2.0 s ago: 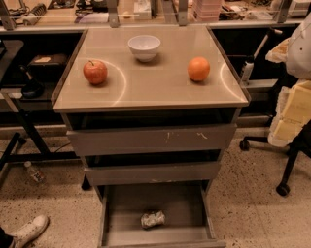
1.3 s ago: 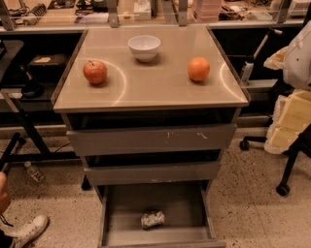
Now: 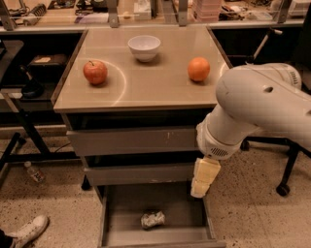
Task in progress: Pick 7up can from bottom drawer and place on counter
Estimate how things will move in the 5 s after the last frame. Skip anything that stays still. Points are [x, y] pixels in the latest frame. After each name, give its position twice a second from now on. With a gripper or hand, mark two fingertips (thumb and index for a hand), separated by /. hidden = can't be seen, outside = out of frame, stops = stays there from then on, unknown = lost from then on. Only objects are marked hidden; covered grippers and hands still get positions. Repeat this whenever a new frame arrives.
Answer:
robot gripper: [197, 195]/[198, 129] [188, 203]/[191, 142] [179, 212]/[184, 154] [169, 219]/[174, 168] [163, 224]/[167, 177] [161, 231]/[165, 183] [160, 238]/[164, 192] [161, 239]/[165, 193] [164, 232]/[168, 190] [166, 227]/[169, 187] [164, 227]/[168, 189]
human hand: outside outside outside [24, 157]/[29, 164] outside [10, 138]/[18, 145] outside outside outside outside outside

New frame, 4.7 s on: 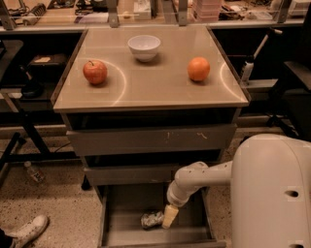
robot gripper: [166, 227]/[169, 187] [164, 228]/[167, 190] [162, 229]/[165, 193] [160, 233]/[163, 197] [160, 233]/[160, 197] [160, 233]/[158, 198] [159, 234]/[157, 199] [157, 237]/[155, 202] [155, 234]/[154, 208] [154, 230]/[153, 213] [154, 230]/[153, 213]

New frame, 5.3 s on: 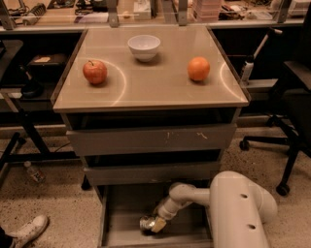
crumpled silver 7up can: [152, 222] [155, 216] [158, 214] [160, 213] [163, 210] [165, 200] [163, 196] [158, 185] [153, 173] [151, 166] [149, 159]
robot gripper: [154, 231]/[154, 215] [157, 226]/[157, 208] [160, 225]/[161, 207] [161, 224]/[162, 206] [164, 222]/[165, 203] [166, 213]/[167, 194] [164, 210]/[166, 190] [161, 199]/[162, 179] [155, 187]/[157, 167] [154, 180]/[155, 160] [152, 174]/[153, 153]

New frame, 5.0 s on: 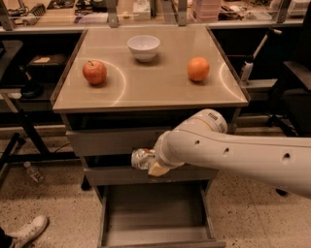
crumpled silver 7up can: [149, 159] [146, 142] [146, 124] [145, 110] [145, 96] [144, 84] [141, 77] [143, 73] [143, 73] [144, 73] [146, 74]
robot gripper: [152, 174]/[153, 153] [150, 156]/[151, 135] [151, 139]/[151, 117] [150, 125]/[150, 102] [149, 111]/[149, 87] [148, 98]/[148, 75] [146, 89]/[146, 68] [146, 85]/[147, 65] [146, 85]/[147, 65] [146, 86]/[147, 62] [147, 91]/[146, 55]

